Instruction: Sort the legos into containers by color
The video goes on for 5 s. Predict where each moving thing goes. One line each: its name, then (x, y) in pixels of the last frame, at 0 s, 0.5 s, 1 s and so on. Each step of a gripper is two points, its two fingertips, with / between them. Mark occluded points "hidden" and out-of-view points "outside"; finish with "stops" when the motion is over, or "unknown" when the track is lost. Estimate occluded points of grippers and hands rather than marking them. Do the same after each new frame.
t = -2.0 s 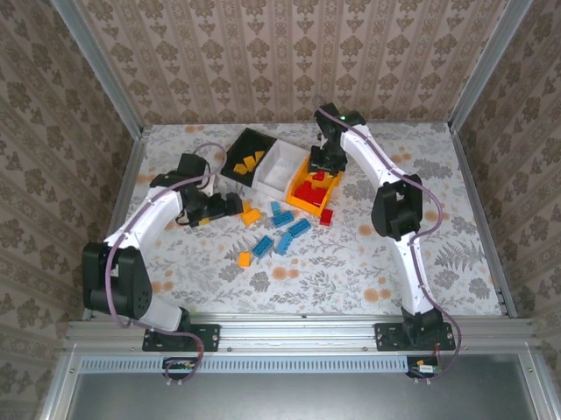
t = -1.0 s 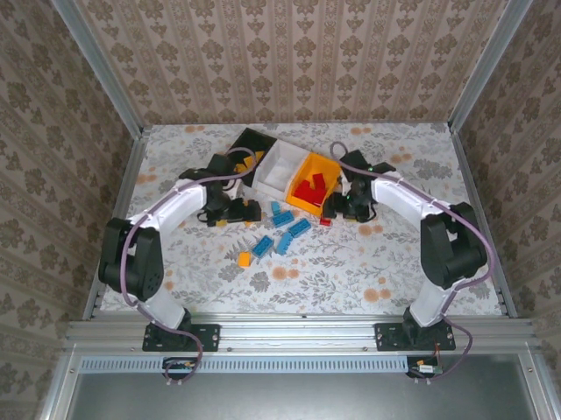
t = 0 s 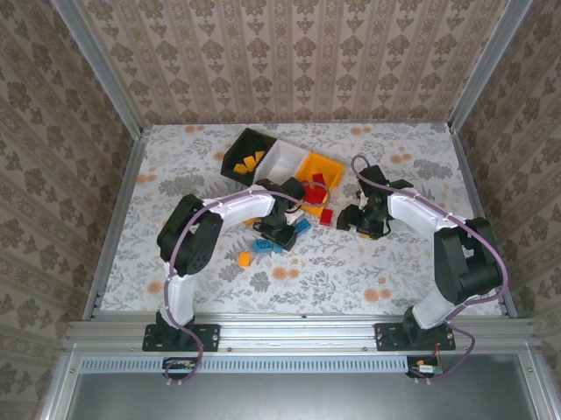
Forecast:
red lego brick: (326, 217) (326, 217) (326, 217) (326, 217) (328, 217) (337, 220) (342, 200) (333, 180) (321, 174) stops
blue lego brick: (281, 242) (281, 238) (283, 214) (285, 190) (286, 171) stops
blue lego brick: (263, 246) (261, 257) stops
robot's left gripper: (276, 242)/(286, 248) (279, 239)/(284, 241) (259, 170)/(265, 169) (272, 155)/(280, 153) (269, 163)/(282, 160) (266, 161)/(281, 157) (262, 169)/(279, 165) (249, 193)/(271, 188) (230, 222)/(256, 219) (231, 231)/(256, 230) (251, 246)/(273, 256)
robot's right gripper: (341, 229)/(360, 235) (341, 230)/(360, 236) (339, 228)/(357, 234) (330, 226)/(346, 227) (325, 215)/(337, 216) (337, 219)/(341, 220) (350, 209)/(354, 210) (331, 175)/(336, 176) (316, 169)/(330, 172) (317, 170)/(331, 174) (328, 204)/(343, 208)

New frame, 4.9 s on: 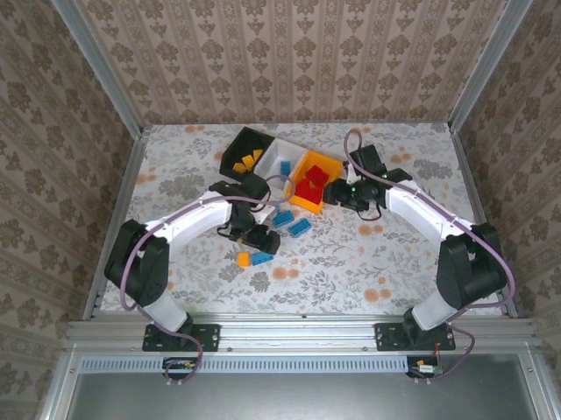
blue lego brick: (261, 257) (261, 258) (261, 259) (259, 228) (263, 167) (275, 146) (275, 160) (275, 173) stops
robot's left gripper: (249, 243)/(271, 251) (255, 251)/(272, 263) (259, 257)/(266, 262) (259, 235)/(264, 237) (264, 159)/(269, 156) (278, 142)/(284, 138) (279, 149)/(289, 142) (271, 152)/(285, 145) (233, 194)/(254, 189) (206, 204)/(228, 196) (200, 210)/(221, 201)
robot's right gripper: (326, 198)/(341, 202) (334, 206)/(350, 210) (338, 209)/(353, 214) (339, 209)/(354, 214) (341, 215)/(356, 220) (345, 217)/(360, 223) (348, 219)/(364, 226) (349, 219)/(365, 226) (309, 225)/(333, 226) (290, 234)/(313, 224) (294, 233)/(313, 223)

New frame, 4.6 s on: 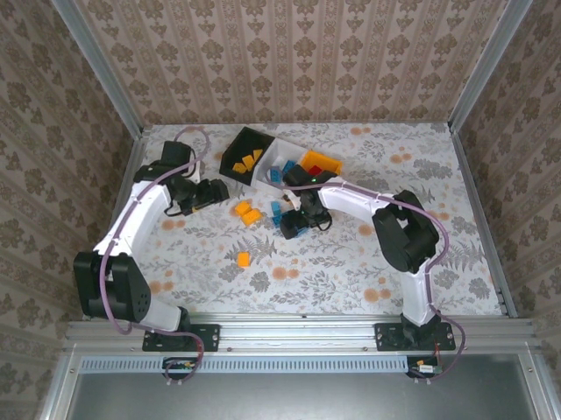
blue lego brick: (299, 228) hidden hidden (291, 156) (279, 162) (276, 167) (275, 170) (275, 174) stops
yellow lego brick: (244, 259) (244, 259) (244, 259) (244, 259) (244, 259) (243, 256) (241, 253) (240, 250) (241, 224) (242, 193) (244, 162)
robot's left gripper: (203, 206)/(225, 198) (200, 210)/(221, 201) (199, 209)/(221, 200) (209, 235)/(236, 229) (218, 252)/(247, 249) (223, 258)/(247, 255) (234, 266)/(252, 266) (239, 260)/(248, 261) (225, 182)/(234, 181) (234, 153)/(242, 150) (237, 155)/(246, 149)
robot's right gripper: (290, 234)/(313, 224) (295, 233)/(313, 223) (294, 217)/(309, 211) (282, 155)/(295, 163) (275, 146)/(288, 159) (276, 146)/(290, 159) (284, 157)/(299, 170) (295, 179)/(312, 191) (305, 192)/(323, 204) (318, 206)/(338, 215) (332, 219)/(353, 228)

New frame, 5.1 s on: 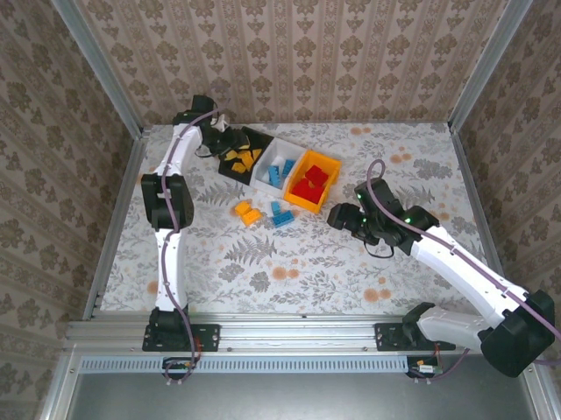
yellow lego brick: (243, 208) (243, 208) (243, 208) (243, 208) (243, 208) (243, 208) (241, 210) (231, 216) (236, 165) (244, 139) (249, 146)
robot's left gripper: (237, 155)/(247, 147) (237, 154)/(249, 145) (231, 158)/(245, 149) (215, 199)/(236, 196) (236, 204)/(259, 202) (237, 204)/(257, 203) (235, 209)/(249, 209) (230, 216)/(239, 216) (231, 171)/(237, 166) (243, 138)/(247, 131) (244, 137)/(250, 126)
robot's right gripper: (333, 219)/(354, 229) (331, 221)/(353, 231) (319, 220)/(341, 228) (285, 212)/(306, 218) (283, 215)/(305, 218) (295, 218)/(317, 222) (299, 220)/(321, 223) (297, 221)/(320, 225) (298, 221)/(320, 224) (308, 219)/(331, 223) (311, 222)/(335, 226)

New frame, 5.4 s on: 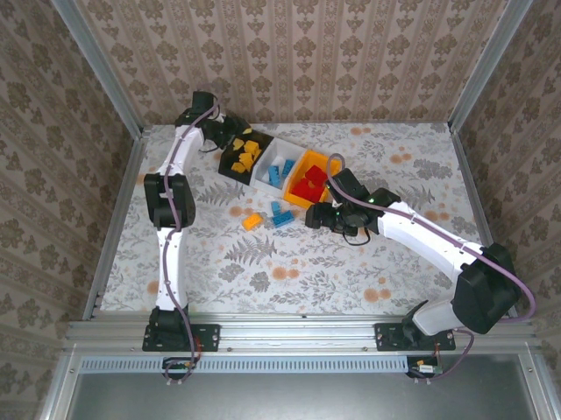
yellow lego brick: (252, 221) (252, 221) (252, 221) (252, 221) (252, 221) (252, 221) (252, 222) (247, 201) (239, 164) (238, 132) (243, 139)
robot's left gripper: (243, 142)/(250, 131) (234, 142)/(244, 131) (226, 156)/(243, 150) (237, 207)/(258, 214) (242, 221)/(261, 232) (242, 219)/(260, 230) (248, 220)/(257, 225) (230, 209)/(239, 211) (223, 161)/(228, 154) (237, 134)/(241, 125) (245, 138)/(249, 129)
robot's right gripper: (311, 221)/(335, 226) (309, 221)/(333, 226) (300, 221)/(323, 226) (295, 220)/(318, 225) (300, 223)/(323, 228) (304, 223)/(328, 229) (307, 223)/(330, 229) (305, 225)/(328, 231) (304, 222)/(327, 227) (311, 214)/(334, 221) (320, 218)/(343, 226)

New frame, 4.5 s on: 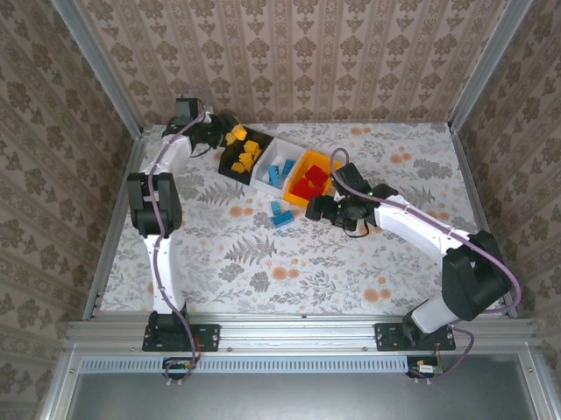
yellow lego brick: (238, 132) (243, 139) (247, 147) (252, 154) stops
robot's left gripper: (237, 134)/(240, 126) (245, 138)/(249, 129) (246, 142)/(251, 130) (238, 145)/(248, 132) (224, 161)/(246, 150) (206, 176)/(232, 173) (187, 199)/(213, 191) (188, 207)/(214, 199) (188, 209)/(213, 201) (189, 214)/(216, 208) (188, 213)/(217, 210)
robot's right gripper: (311, 214)/(334, 221) (320, 218)/(343, 226) (322, 219)/(344, 228) (321, 219)/(344, 227) (318, 221)/(340, 230) (304, 217)/(328, 221) (282, 211)/(307, 210) (274, 222)/(299, 215) (271, 222)/(296, 213) stops

